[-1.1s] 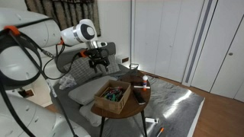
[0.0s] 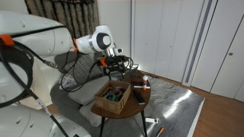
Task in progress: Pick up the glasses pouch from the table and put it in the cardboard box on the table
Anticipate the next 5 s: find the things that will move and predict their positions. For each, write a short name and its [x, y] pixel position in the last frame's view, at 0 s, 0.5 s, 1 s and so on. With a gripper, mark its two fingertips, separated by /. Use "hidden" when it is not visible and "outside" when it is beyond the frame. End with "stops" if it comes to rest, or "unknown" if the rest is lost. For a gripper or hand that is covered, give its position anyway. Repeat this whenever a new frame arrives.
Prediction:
black glasses pouch: [139, 97] [139, 97] [139, 97] [139, 97] [139, 97] [139, 97] [139, 97] [139, 97] [139, 97] [139, 95] [140, 91]
gripper: [123, 78]/[111, 80] [133, 87]/[120, 88] [132, 87]/[120, 87] [146, 94]/[133, 97] [156, 103]/[142, 105] [150, 99]/[138, 101] [147, 93]/[136, 94] [146, 96]/[136, 97] [145, 97]/[135, 99] [144, 99]/[136, 100] [146, 92]/[138, 94]

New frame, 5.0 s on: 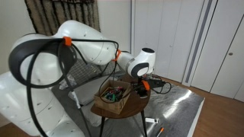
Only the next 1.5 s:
black glasses pouch: [140, 91] [132, 78] [126, 82] [120, 87]
gripper: [146, 92]/[138, 94] [138, 79]/[130, 82] [120, 78]/[113, 82] [123, 88]/[116, 92]

